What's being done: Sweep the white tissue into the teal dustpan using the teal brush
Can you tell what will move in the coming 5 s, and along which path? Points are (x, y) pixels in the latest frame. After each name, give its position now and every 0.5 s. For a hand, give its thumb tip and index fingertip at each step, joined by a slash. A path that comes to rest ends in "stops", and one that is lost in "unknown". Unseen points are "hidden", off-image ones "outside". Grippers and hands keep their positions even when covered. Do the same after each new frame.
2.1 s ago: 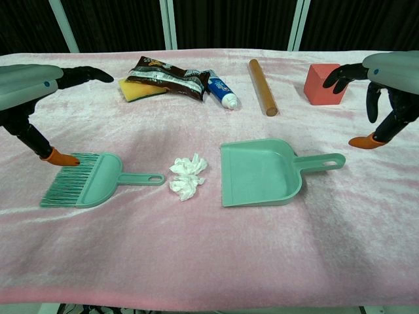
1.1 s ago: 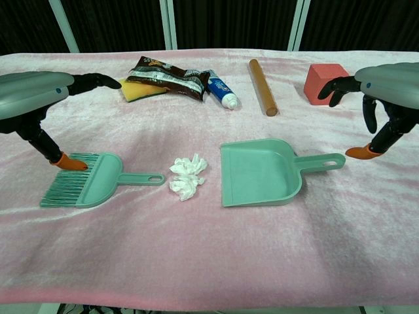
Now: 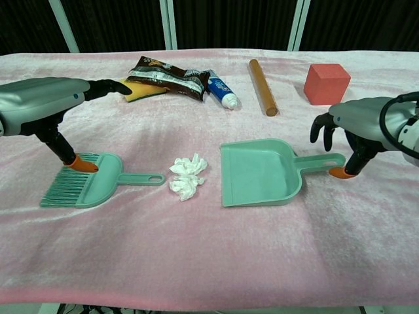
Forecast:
teal hand brush: (94, 180) (94, 180) (94, 180) (94, 180) (94, 180) (94, 180) (94, 180) (105, 175) (136, 166) (175, 173) (222, 156)
teal dustpan: (266, 171) (266, 171) (266, 168) (272, 166) (276, 169) (279, 171) (281, 170) (279, 169) (282, 167) (288, 166) (286, 174)
left robot hand: (98, 169)/(132, 92) (98, 167)/(130, 90) (98, 166)/(130, 91) (112, 168)/(137, 120) (124, 179)/(139, 152) (131, 183)/(140, 163) (133, 187)/(139, 172) (143, 177)/(146, 162) (172, 162)/(175, 146) (211, 166)/(212, 149) (260, 146)/(259, 129)
right robot hand: (329, 171)/(312, 142) (319, 177)/(308, 156) (316, 171)/(310, 154) (323, 167)/(317, 151) (326, 169)/(320, 154) (329, 172)/(323, 156) (331, 171)/(325, 156) (329, 171)/(323, 155) (333, 164)/(327, 149) (338, 162)/(331, 147) (337, 171)/(330, 155)

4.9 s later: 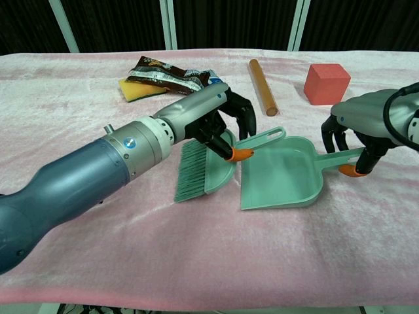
teal hand brush: (215, 162) (250, 136) (240, 116) (197, 136) (227, 151) (287, 149) (269, 119) (208, 95) (136, 99) (125, 104) (112, 110)
teal dustpan: (287, 172) (281, 180) (276, 179) (268, 175) (266, 175) (272, 177) (273, 170) (276, 165) (268, 174) (268, 178) (268, 179)
crumpled white tissue: hidden hidden (228, 160) (224, 157) hidden hidden hidden (270, 145) (262, 154) (260, 157) (263, 158)
crumpled white tissue: hidden (240, 177) (223, 177) (220, 175) (222, 177) (280, 184) (281, 177) (283, 171) (274, 181) (272, 183) (274, 186)
left robot hand: (253, 152)/(253, 136) (286, 119)/(283, 101) (273, 95)/(269, 77) (227, 121)/(225, 106) (261, 135)/(257, 120) (320, 125)/(314, 109) (303, 96)/(299, 78) (236, 75)/(233, 58) (166, 88)/(164, 70) (153, 92)/(151, 75) (143, 102)/(143, 85)
right robot hand: (338, 169)/(331, 153) (334, 177)/(326, 161) (328, 176)/(321, 160) (318, 169)/(311, 154) (318, 171)/(310, 156) (323, 172)/(316, 156) (325, 167)/(318, 151) (328, 164)/(322, 148) (319, 174)/(313, 158) (320, 173)/(311, 158) (333, 178)/(313, 142)

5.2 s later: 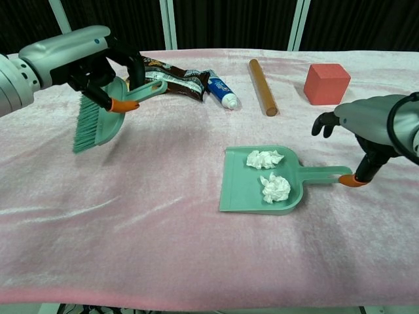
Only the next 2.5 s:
teal hand brush: (107, 112) (68, 153) (58, 178) (56, 190) stops
left robot hand: (139, 105)/(139, 88) (105, 153)/(109, 138) (92, 165)/(108, 135) (67, 152)/(94, 99) (37, 131)/(67, 58) outside
right robot hand: (338, 179)/(314, 135) (350, 170)/(325, 126) (355, 168)/(328, 122) (381, 156)/(351, 98) (417, 138)/(382, 63) outside

